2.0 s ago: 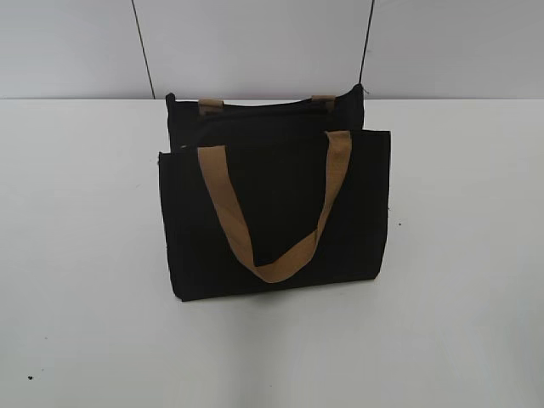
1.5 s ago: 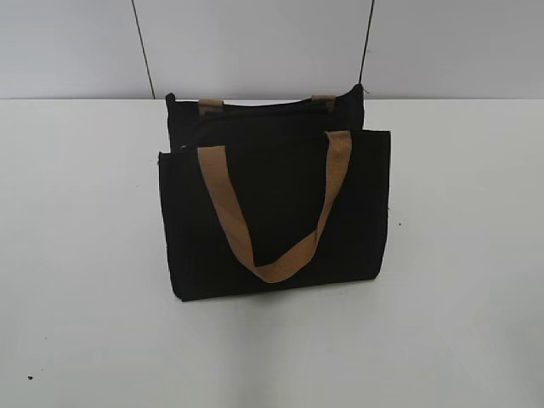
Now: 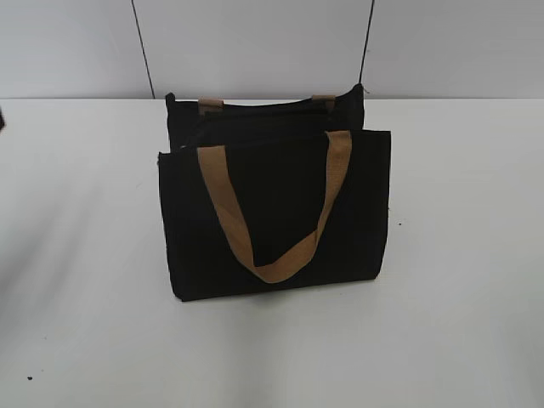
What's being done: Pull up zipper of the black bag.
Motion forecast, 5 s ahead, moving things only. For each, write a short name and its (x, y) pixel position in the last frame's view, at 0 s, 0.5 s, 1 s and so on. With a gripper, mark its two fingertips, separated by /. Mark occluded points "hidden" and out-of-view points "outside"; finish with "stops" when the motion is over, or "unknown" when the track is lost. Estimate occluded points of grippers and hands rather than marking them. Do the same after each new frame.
silver zipper pull: hidden hidden hidden hidden (168, 144) (173, 127) (167, 124) (166, 120) (167, 119) (167, 119) hidden
robot's left gripper: outside (103, 182)/(124, 197) (162, 190)/(175, 206) (190, 198)/(193, 202) (181, 171)/(182, 173) (130, 98)/(132, 100) (123, 72)/(125, 73) (125, 67)/(127, 68) stops
robot's right gripper: outside outside outside outside outside outside outside outside (460, 113)/(519, 106) (227, 100)/(277, 92) (139, 117)/(176, 118)

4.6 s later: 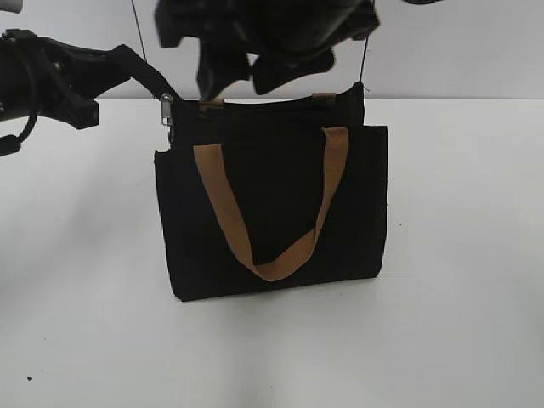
silver zipper pull: (167, 119) hidden hidden hidden hidden (188, 125) (206, 132) (232, 126) (287, 108) (319, 99) (336, 100)
robot's left gripper: (127, 65)/(129, 66) (127, 65)/(130, 66) (128, 64)/(130, 65) (129, 60)/(131, 62) (132, 98)/(134, 100) (125, 131)/(126, 132) (103, 125)/(105, 126) (96, 123)/(98, 124) stops
robot's right gripper: (198, 97)/(245, 91) (140, 125)/(175, 126) (152, 136)/(181, 136) (174, 140)/(174, 140) (158, 146)/(158, 146) (197, 151)/(197, 151) (234, 146)/(234, 146) (255, 145)/(255, 145) (313, 109)/(313, 109) (339, 102)/(339, 102) (356, 98)/(356, 98)

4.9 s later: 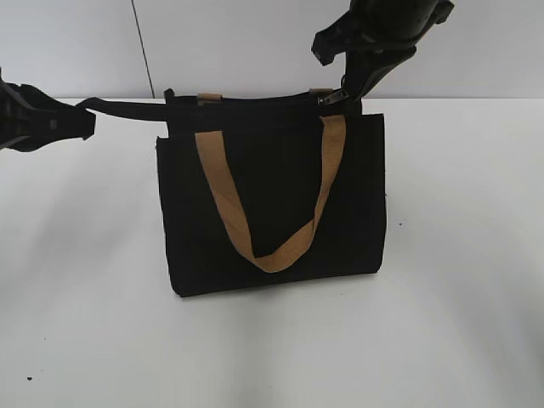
silver zipper pull: (335, 97) (335, 120) stops
robot's left gripper: (93, 122)/(95, 122) (70, 116)/(96, 121) (69, 110)/(109, 117) (54, 102)/(101, 115) (23, 178)/(74, 192) outside outside stops
robot's right gripper: (356, 98)/(356, 98) (344, 102)/(369, 93) (360, 49)/(410, 31) (419, 50)/(474, 26) (484, 134)/(540, 103) outside outside outside outside outside outside

